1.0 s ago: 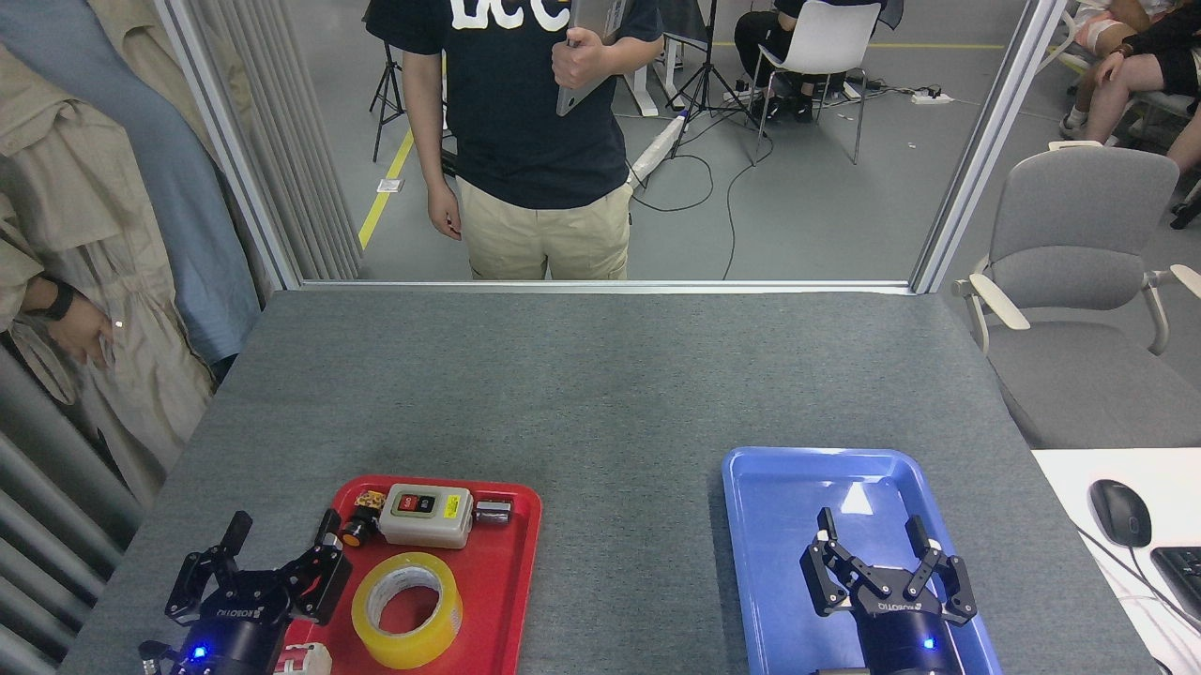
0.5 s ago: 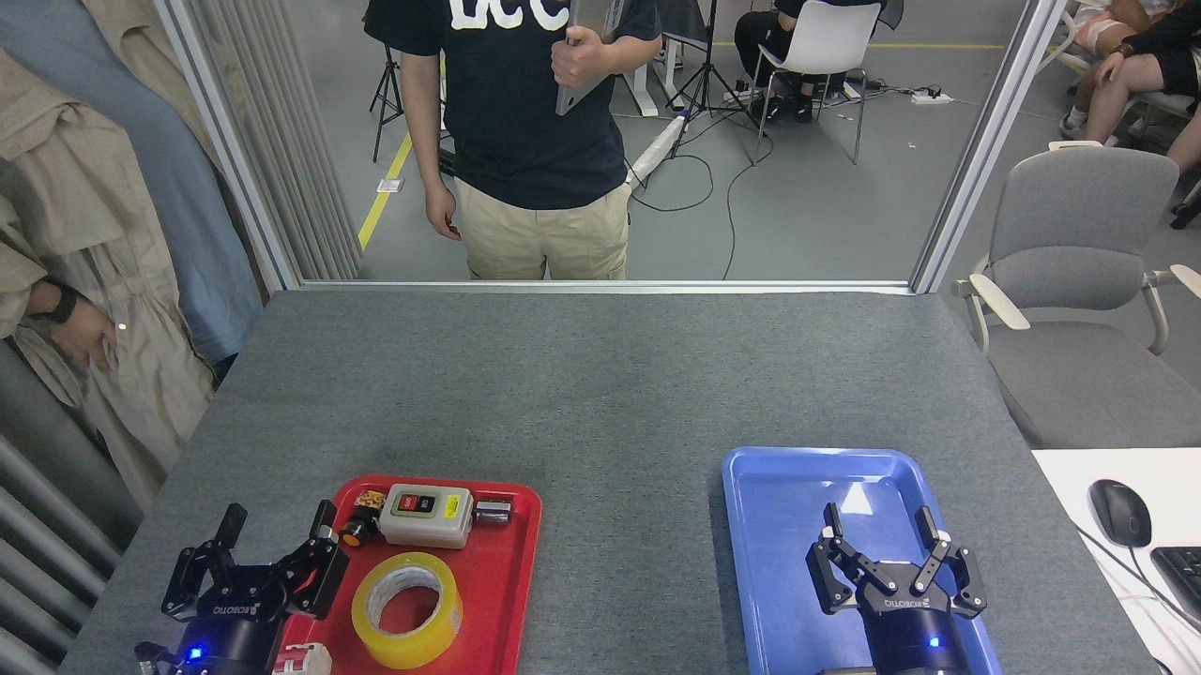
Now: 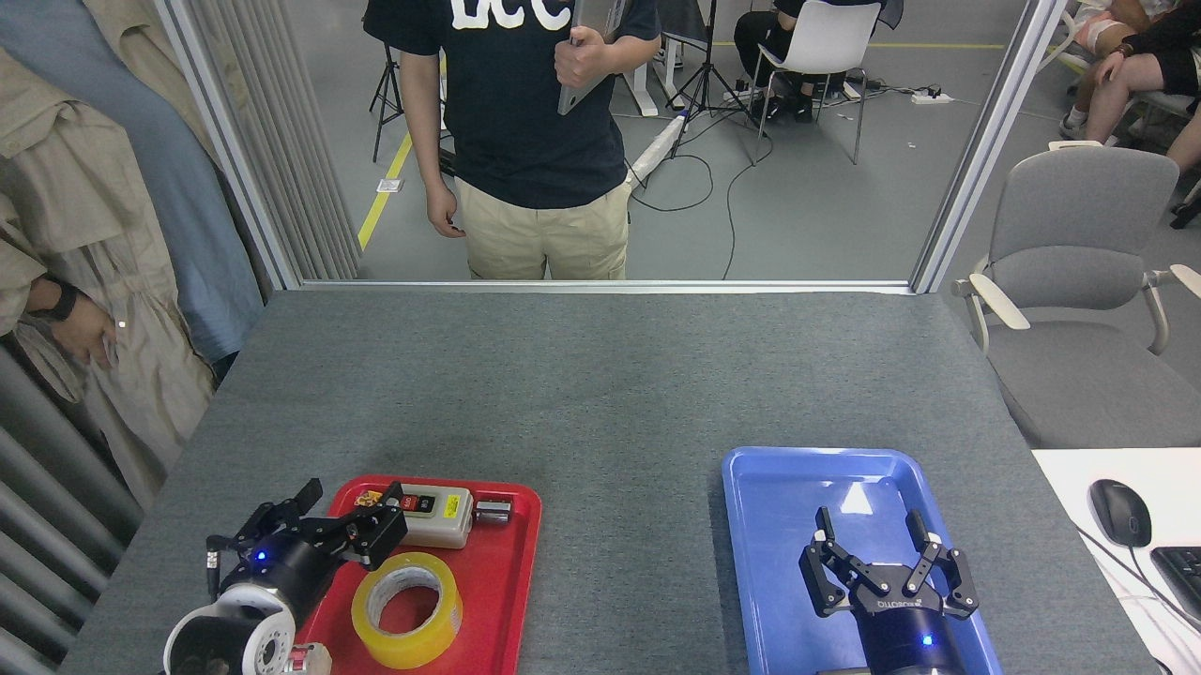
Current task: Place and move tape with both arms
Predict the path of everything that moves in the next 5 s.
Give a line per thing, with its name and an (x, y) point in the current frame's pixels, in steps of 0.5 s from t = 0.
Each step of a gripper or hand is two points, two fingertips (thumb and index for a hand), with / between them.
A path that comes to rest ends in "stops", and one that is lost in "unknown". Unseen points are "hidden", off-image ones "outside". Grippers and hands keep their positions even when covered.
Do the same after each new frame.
yellow tape roll: (407, 609) (407, 609) (407, 609) (407, 609) (409, 615) (467, 570) (557, 549) (592, 556) (609, 567) (613, 586) (680, 569)
hand of person in dark shirt on the left: (456, 223)/(462, 236) (458, 225)/(462, 238) (460, 225)/(460, 238) (460, 225)/(460, 238) (460, 225)/(460, 239) (458, 225)/(458, 239) (459, 225)/(457, 238) (457, 46)/(459, 56) (480, 27)/(485, 45) (485, 35)/(491, 54) (486, 34)/(492, 55)
robot's left gripper: (324, 486)/(397, 488) (352, 516)/(420, 540) (341, 547)/(408, 567) (341, 574)/(405, 595) (379, 595)/(379, 595) (429, 557)/(429, 557) (549, 526)/(549, 526) (584, 529)/(584, 529) (602, 545)/(602, 545) (590, 542)/(602, 566) (507, 436)/(518, 450)
robot's right gripper: (907, 511)/(824, 510) (901, 519)/(818, 520) (891, 523)/(809, 527) (887, 527)/(805, 533) (889, 526)/(807, 532) (884, 534)/(803, 542) (821, 544)/(749, 576) (708, 578)/(653, 653) (593, 591)/(557, 650) (565, 625)/(565, 625) (600, 589)/(600, 589)

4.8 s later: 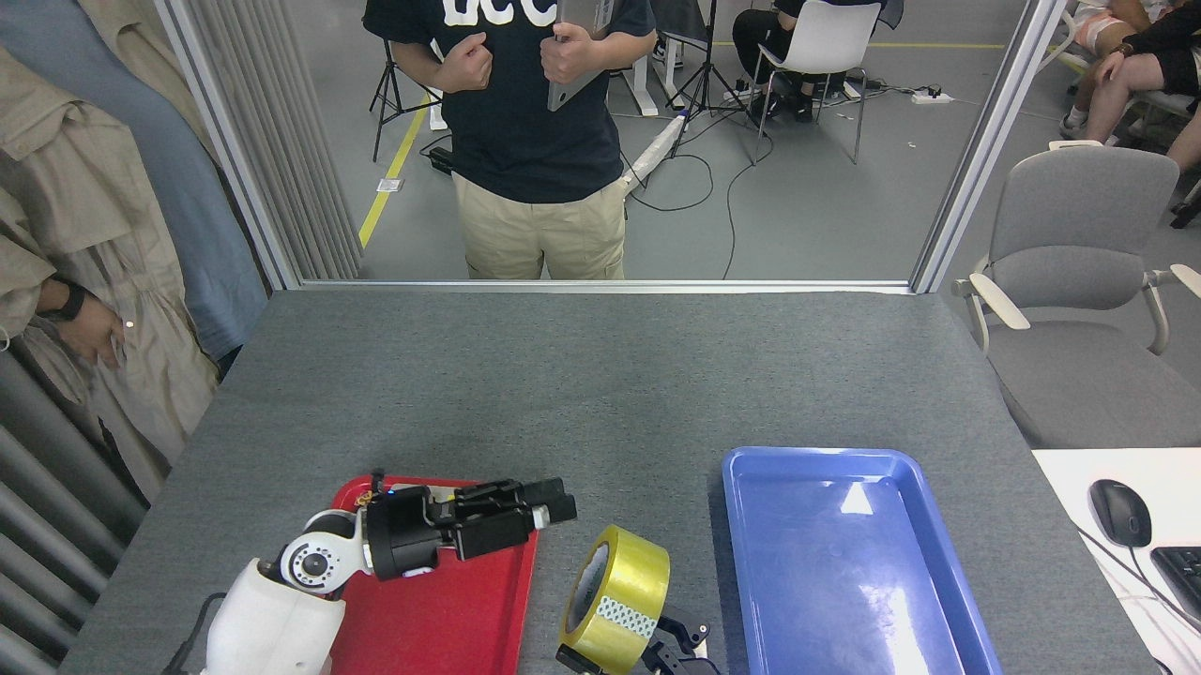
yellow tape roll: (614, 600) (782, 522) (901, 542) (928, 539) (894, 566) (859, 579) (839, 579) stops
hand with wristwatch: (129, 328)/(120, 366) (129, 328)/(120, 367) (129, 328)/(120, 367) (129, 328)/(120, 367) (129, 328)/(120, 367) (141, 323)/(137, 351) (182, 326)/(188, 351) outside outside outside outside
robot's left gripper: (554, 486)/(567, 509) (434, 429)/(465, 431) (330, 442)/(406, 462) (320, 450)/(395, 460) (318, 458)/(392, 464) (319, 459)/(392, 465) (310, 453)/(385, 457) (296, 460)/(375, 464) (297, 462)/(375, 466) (299, 467)/(377, 469) (299, 478)/(376, 479)
robot's right gripper: (566, 629)/(566, 629) (727, 522)/(727, 522) (858, 551)/(850, 554) (882, 546)/(873, 549) (859, 564)/(828, 576) (871, 564)/(811, 586) (878, 510)/(805, 529) (904, 479)/(821, 486) (920, 509)/(836, 502) stops

